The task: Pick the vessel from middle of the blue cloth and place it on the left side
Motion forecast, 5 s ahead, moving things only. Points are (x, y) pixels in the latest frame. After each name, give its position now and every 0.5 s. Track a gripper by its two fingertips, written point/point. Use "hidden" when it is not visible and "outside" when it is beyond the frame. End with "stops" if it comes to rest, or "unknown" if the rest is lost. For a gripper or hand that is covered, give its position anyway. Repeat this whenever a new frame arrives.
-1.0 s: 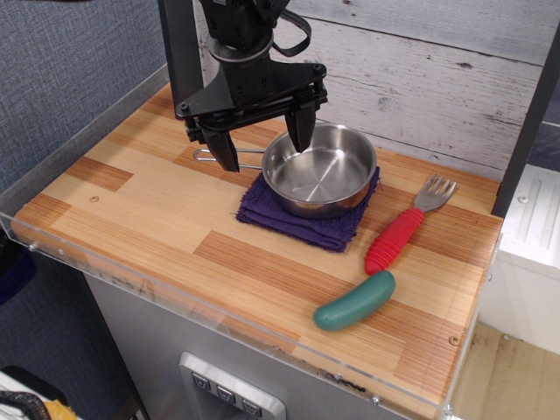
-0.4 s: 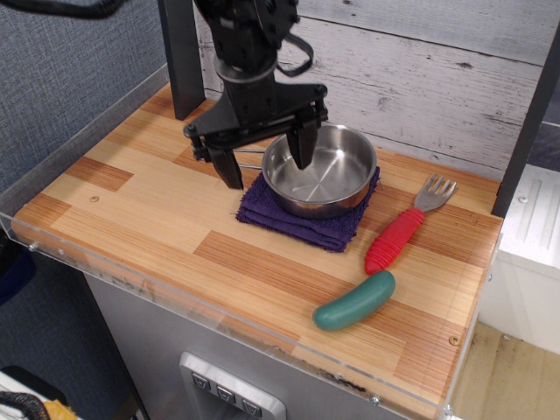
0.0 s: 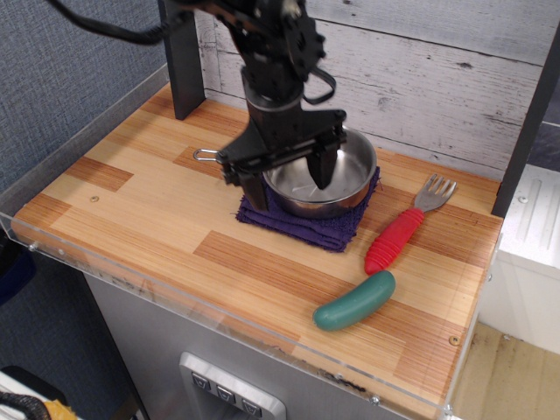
steel pan with wire handle: (318, 171) (326, 167) (337, 170) (339, 171) (298, 143) (212, 148) (156, 159) (134, 171) (126, 187) stops
folded dark blue-purple cloth: (309, 199) (315, 194) (321, 193) stops
black robot gripper: (262, 209)/(323, 187) (280, 213)/(322, 193) (293, 217)/(313, 202) (290, 208)/(304, 196) (248, 183)/(262, 171) (162, 189)/(175, 177) (110, 200)/(123, 188) (93, 212)/(106, 200) (88, 230)/(101, 218) (80, 241)/(114, 216) (71, 223)/(127, 187)

